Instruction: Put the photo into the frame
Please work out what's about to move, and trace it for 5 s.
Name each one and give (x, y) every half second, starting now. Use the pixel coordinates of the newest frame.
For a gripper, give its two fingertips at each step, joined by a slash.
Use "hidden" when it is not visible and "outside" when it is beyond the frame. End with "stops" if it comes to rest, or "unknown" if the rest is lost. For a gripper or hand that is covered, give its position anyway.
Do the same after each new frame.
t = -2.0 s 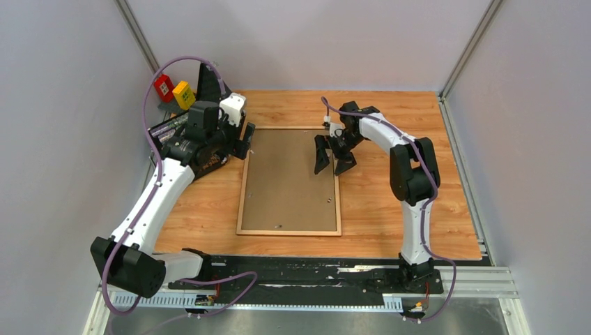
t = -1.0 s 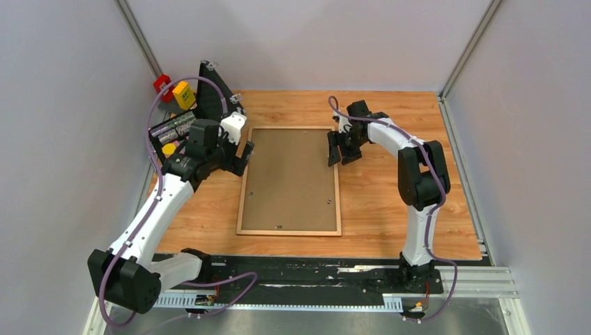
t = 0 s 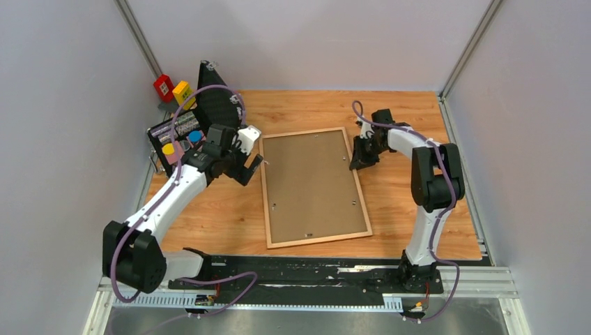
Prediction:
wooden picture frame: (310, 185) (321, 187) stops
robot's left gripper: (230, 161)/(251, 176) (259, 159)/(278, 173) (268, 155)/(287, 164) (269, 153)/(285, 160) (269, 152)/(283, 158) (271, 154)/(284, 160) (272, 156)/(284, 162) (273, 157)/(283, 162) (267, 157)/(283, 166) (266, 163)/(284, 172) (271, 174)/(283, 181)
robot's right gripper: (352, 169)/(355, 169) (365, 174)/(368, 174) (366, 174)/(369, 174) (367, 174)/(369, 174) (366, 174)/(369, 175) (366, 174)/(369, 175) (366, 174)/(369, 175) (367, 174)/(369, 175) (366, 174)/(369, 175) (364, 174)/(371, 176) (361, 169)/(371, 172)

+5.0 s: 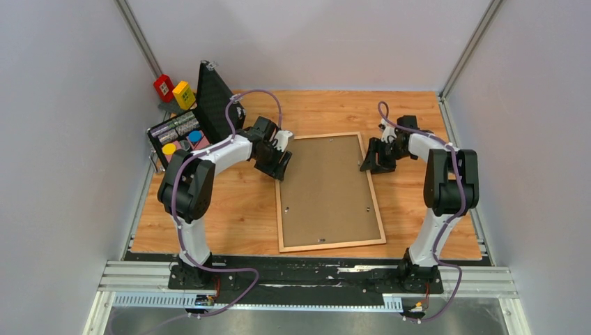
robot's right gripper: (361, 170)/(372, 172) (356, 163)/(367, 165) (357, 164)/(367, 165) (360, 164)/(365, 164) (360, 164)/(365, 164) (360, 160)/(366, 160) stops

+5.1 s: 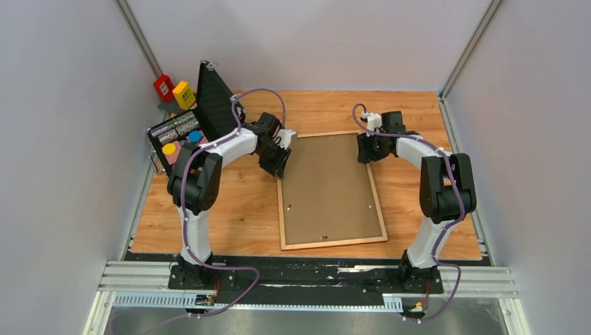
robot's right gripper: (358, 160)/(367, 157) (360, 168)/(369, 165) (357, 171)/(368, 167) (358, 180)/(374, 175) (365, 205)/(382, 199) (368, 207)/(379, 203) (371, 207)/(377, 204) (373, 206)/(377, 204) (372, 206)/(376, 204) (366, 204)/(376, 198) (365, 201)/(376, 196)

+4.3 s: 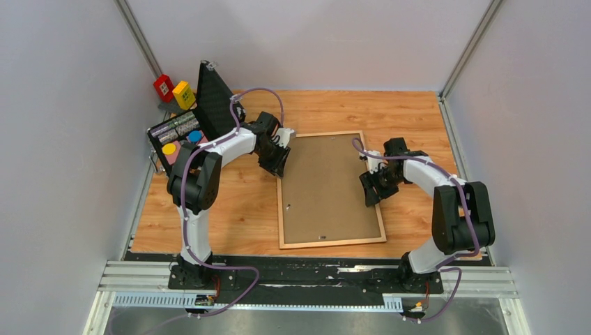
robot's left gripper: (277, 175)/(283, 177) (277, 175)/(283, 177) (277, 175)/(282, 177) (278, 175)/(283, 177) (276, 175)/(288, 181) (270, 182)/(287, 191) (277, 188)/(292, 198) (283, 186)/(299, 196) stops
robot's right gripper: (366, 205)/(376, 199) (366, 204)/(376, 198) (363, 176)/(376, 172) (359, 159)/(373, 156) (360, 167)/(374, 165) (369, 171)/(370, 170) (374, 164)/(375, 165) (379, 166)/(380, 166) (377, 162)/(384, 166) (375, 158)/(383, 162) (372, 160)/(381, 164)

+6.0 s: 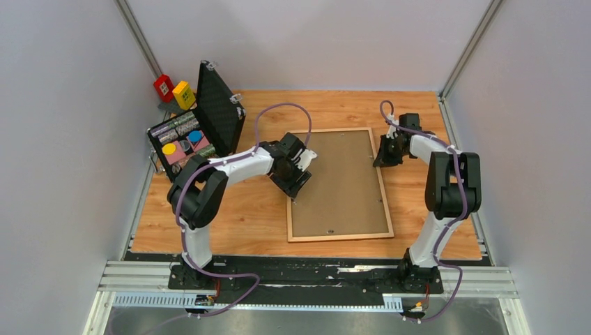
wooden picture frame: (334, 183) (337, 178) (341, 173) (341, 172) (341, 182) (335, 190) (334, 192) stops
robot's left gripper: (284, 188)/(295, 198) (286, 185)/(299, 198) (285, 184)/(300, 199) (270, 169)/(287, 182) (262, 162)/(280, 175) (262, 160)/(279, 173) (269, 155)/(288, 165) (273, 151)/(292, 159) (277, 151)/(297, 160) stops
robot's right gripper: (376, 165)/(378, 165) (378, 160)/(380, 160) (383, 159)/(385, 159) (382, 154)/(383, 154) (366, 149)/(367, 149) (347, 153)/(348, 152) (344, 154)/(345, 152) (340, 154)/(341, 153) stops

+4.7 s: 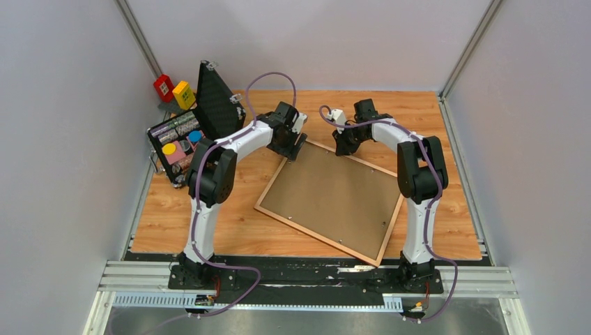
robot's left gripper: (281, 153)/(295, 160) (281, 154)/(294, 161) (284, 156)/(293, 161) (286, 157)/(292, 160) (286, 157)/(291, 160) (284, 159)/(289, 161) (277, 159)/(291, 167) (266, 158)/(285, 168) (264, 163)/(282, 174) stops
robot's right gripper: (337, 154)/(338, 153) (337, 154)/(338, 153) (337, 154)/(338, 153) (337, 154)/(338, 153) (337, 154)/(338, 153) (336, 154)/(337, 153) (336, 154)/(337, 153) (337, 156)/(341, 152) (359, 149)/(369, 143) (393, 177)/(406, 174) (396, 191)/(407, 190)

